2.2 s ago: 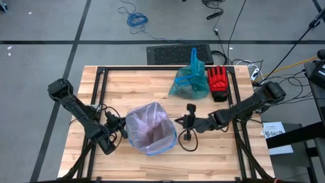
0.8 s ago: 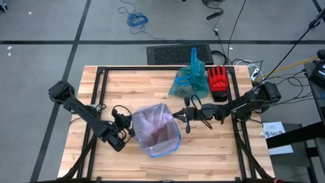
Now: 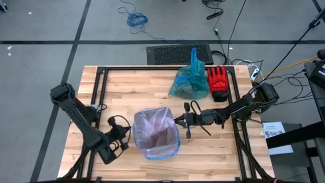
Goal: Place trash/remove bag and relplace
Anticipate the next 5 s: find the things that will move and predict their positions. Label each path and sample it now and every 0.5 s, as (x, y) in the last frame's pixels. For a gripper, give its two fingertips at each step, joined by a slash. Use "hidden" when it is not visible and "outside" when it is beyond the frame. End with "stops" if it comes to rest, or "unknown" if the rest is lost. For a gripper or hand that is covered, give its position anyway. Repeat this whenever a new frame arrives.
robot's left gripper: (132, 127)/(132, 127) (132, 125)/(132, 125) (137, 126)/(137, 126) (139, 128)/(139, 128) (139, 128)/(139, 128) (139, 129)/(139, 129) (139, 132)/(139, 132) (132, 137)/(132, 137) (133, 133)/(133, 133) (135, 131)/(135, 131) (137, 132)/(137, 132)
robot's right gripper: (171, 121)/(171, 121) (171, 121)/(171, 121) (170, 123)/(170, 123) (167, 129)/(167, 129) (168, 130)/(168, 130) (172, 132)/(172, 132) (173, 126)/(173, 126) (178, 129)/(178, 129) (176, 134)/(176, 134) (171, 134)/(171, 134) (171, 134)/(171, 134)

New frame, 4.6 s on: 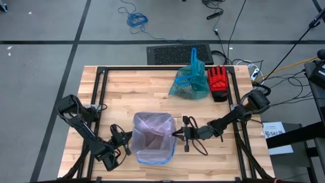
robot's left gripper: (136, 132)/(136, 132) (136, 132)/(136, 132) (132, 133)/(132, 133) (132, 128)/(132, 128) (136, 126)/(136, 126) (138, 127)/(138, 127) (137, 133)/(137, 133) (132, 130)/(132, 130) (133, 123)/(133, 123) (133, 123)/(133, 123) (134, 127)/(134, 127)
robot's right gripper: (170, 134)/(170, 134) (172, 135)/(172, 135) (175, 133)/(175, 133) (174, 133)/(174, 133) (169, 134)/(169, 134) (169, 131)/(169, 131) (172, 135)/(172, 135) (176, 129)/(176, 129) (172, 123)/(172, 123) (169, 126)/(169, 126) (171, 131)/(171, 131)

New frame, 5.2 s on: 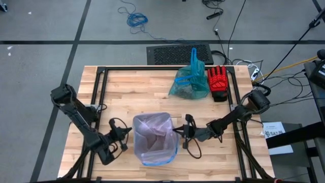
small bin lined with purple bag: (155, 139) (155, 139) (155, 139) (155, 139) (155, 139) (162, 139) (164, 140) (166, 141) stops
robot's left gripper: (132, 128)/(132, 128) (133, 129)/(133, 129) (136, 128)/(136, 128) (136, 128)/(136, 128) (138, 120)/(138, 120) (144, 120)/(144, 120) stops
robot's right gripper: (172, 130)/(172, 130) (173, 129)/(173, 129) (171, 132)/(171, 132) (178, 128)/(178, 128) (161, 123)/(161, 123) (153, 129)/(153, 129) (156, 130)/(156, 130) (155, 132)/(155, 132) (151, 129)/(151, 129) (154, 129)/(154, 129) (156, 131)/(156, 131)

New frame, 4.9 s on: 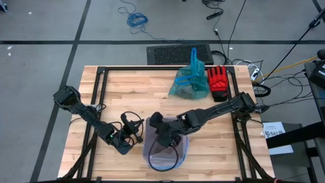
robot's left gripper: (144, 120)/(144, 120) (144, 120)/(144, 120) (144, 120)/(144, 120) (144, 120)/(144, 120) (144, 120)/(144, 120) (144, 120)/(144, 120) (143, 120)/(143, 120) (144, 118)/(144, 118) (149, 125)/(149, 125) (142, 126)/(142, 126) (154, 134)/(154, 134)
robot's right gripper: (155, 131)/(155, 131) (156, 135)/(156, 135) (153, 133)/(153, 133) (155, 144)/(155, 144) (157, 144)/(157, 144) (156, 142)/(156, 142) (159, 144)/(159, 144) (159, 145)/(159, 145) (160, 146)/(160, 146) stops

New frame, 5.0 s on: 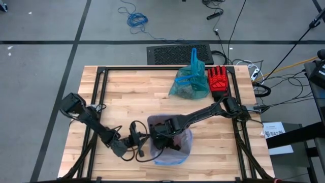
robot's left gripper: (154, 135)/(154, 135) (154, 134)/(154, 134) (154, 133)/(154, 133) (154, 132)/(154, 132) (153, 132)/(153, 132) (149, 130)/(149, 130) (147, 124)/(147, 124) (147, 123)/(147, 123) (146, 123)/(146, 123) (146, 120)/(146, 120) (142, 120)/(142, 120)
robot's right gripper: (162, 146)/(162, 146) (162, 145)/(162, 145) (161, 142)/(161, 142) (164, 140)/(164, 140) (163, 139)/(163, 139) (167, 141)/(167, 141) (165, 137)/(165, 137) (165, 140)/(165, 140) (164, 136)/(164, 136) (162, 134)/(162, 134) (182, 125)/(182, 125)

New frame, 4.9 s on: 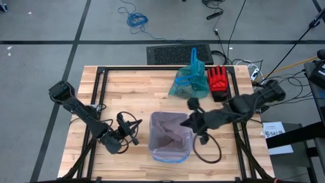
small bin lined with purple bag: (171, 137) (171, 137) (170, 134) (170, 131) (169, 121) (167, 119) stops
robot's left gripper: (143, 120)/(143, 120) (144, 134)/(144, 134) (151, 132)/(151, 132) (153, 124)/(153, 124) (153, 119)/(153, 119) (151, 114)/(151, 114) (149, 112)/(149, 112) (143, 114)/(143, 114) (139, 117)/(139, 117) (140, 104)/(140, 104) (134, 104)/(134, 104)
robot's right gripper: (179, 125)/(179, 125) (194, 130)/(194, 130) (188, 128)/(188, 128) (182, 123)/(182, 123) (179, 111)/(179, 111) (179, 113)/(179, 113) (179, 112)/(179, 112) (186, 111)/(186, 111) (198, 112)/(198, 112) (202, 104)/(202, 104) (202, 101)/(202, 101)

